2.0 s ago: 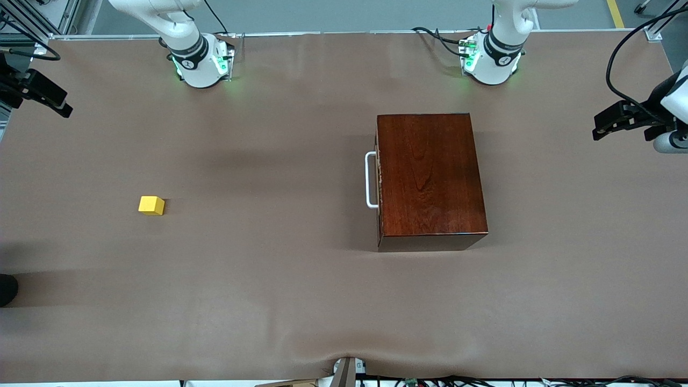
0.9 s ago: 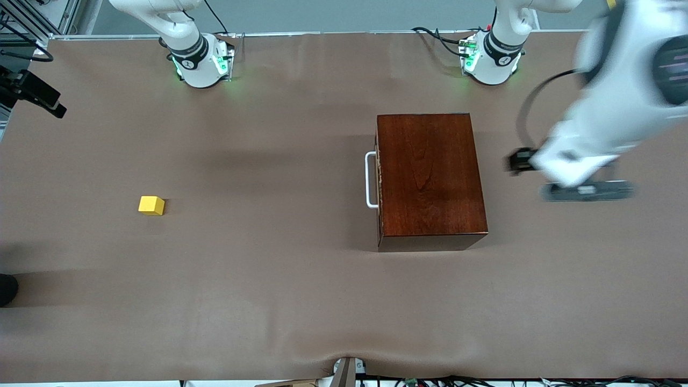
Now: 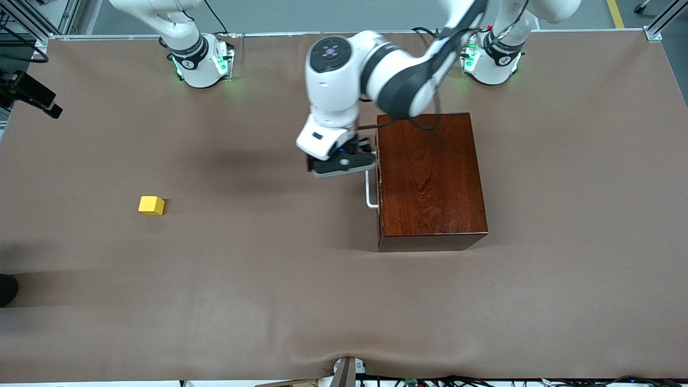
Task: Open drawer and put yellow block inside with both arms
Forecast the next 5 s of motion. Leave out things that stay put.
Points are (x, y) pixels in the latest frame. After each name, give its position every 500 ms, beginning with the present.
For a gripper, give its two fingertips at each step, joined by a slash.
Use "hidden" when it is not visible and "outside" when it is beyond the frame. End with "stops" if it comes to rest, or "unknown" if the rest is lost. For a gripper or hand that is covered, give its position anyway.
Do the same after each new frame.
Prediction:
wooden drawer with white handle: (420, 181) (420, 181) (420, 181) (420, 181) (420, 181) (420, 181) (420, 181) (419, 181) (415, 181) (406, 182) (396, 182)
robot's left gripper: (321, 175)/(356, 169) (301, 174)/(333, 170) (317, 178)/(346, 172) (340, 177)/(367, 167) (343, 186)/(369, 174) (350, 194)/(377, 181) (342, 196)/(369, 183) (342, 196)/(369, 183) (336, 198)/(363, 184) (326, 198)/(354, 185) (314, 198)/(342, 185)

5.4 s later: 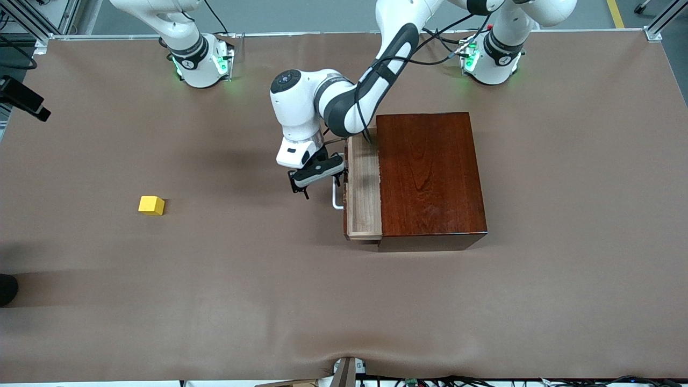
wooden drawer with white handle: (387, 182) (382, 182) (377, 182) (372, 182) (367, 182) (362, 182) (357, 182) stops
robot's left gripper: (307, 196)/(336, 185) (301, 195)/(330, 185) (301, 195)/(330, 185) (301, 195)/(330, 185) (302, 196)/(331, 185) (291, 195)/(319, 184) (277, 192)/(306, 181) (270, 190)/(300, 179) (300, 200)/(331, 185) (379, 223)/(409, 201) (450, 223)/(481, 200)
robot's right gripper: (0, 104)/(46, 117) outside/(46, 117) outside/(38, 123) outside/(40, 124) outside/(42, 129) outside/(42, 130) outside/(43, 131) (4, 125)/(50, 139) (24, 143)/(66, 158) (69, 171)/(103, 184) (94, 190)/(126, 198)

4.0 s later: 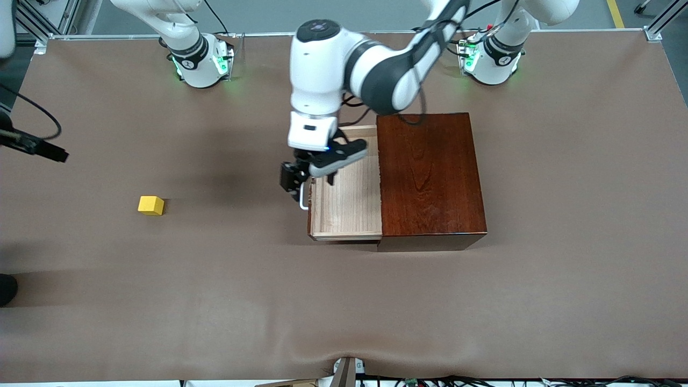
yellow block: (152, 205) (152, 205) (152, 205) (152, 205) (152, 205) (152, 205) (154, 203) (157, 200) (160, 196) (199, 186) (247, 173)
robot's left gripper: (297, 200)/(328, 185) (375, 223)/(405, 200) (448, 224)/(479, 200) (508, 205)/(544, 185) (582, 183)/(621, 168) (591, 147)/(635, 143) (581, 130)/(629, 133) (590, 124)/(639, 127) (587, 125)/(635, 126) (585, 127)/(632, 125) (584, 139)/(631, 138)
robot's right gripper: (22, 142)/(64, 157) (67, 170)/(101, 184) (93, 189)/(126, 197) (115, 200)/(145, 203) (124, 208)/(152, 210) (135, 207)/(154, 208) (138, 205)/(154, 206) (133, 201)/(151, 201) (143, 198)/(162, 199) (178, 191)/(196, 195) (240, 170)/(256, 181)

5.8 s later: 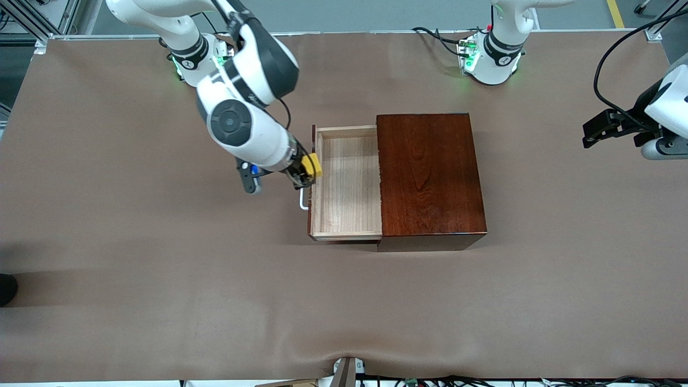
yellow block: (311, 166) (332, 172) (341, 173) stops
robot's right gripper: (302, 159)/(308, 177) (326, 163)/(328, 182) (336, 165)/(339, 183) (336, 166)/(339, 183) (334, 160)/(338, 190) (317, 159)/(325, 190) (276, 166)/(292, 198) (210, 159)/(231, 191) (146, 144)/(176, 171) (83, 131)/(122, 149) (30, 130)/(76, 134)

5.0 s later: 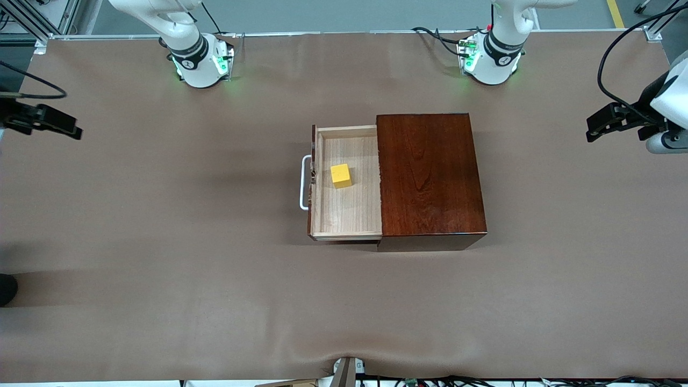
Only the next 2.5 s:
robot's right gripper: (33, 130)/(79, 134) (24, 130)/(69, 126) (19, 122)/(67, 116) (29, 121)/(78, 114) stops

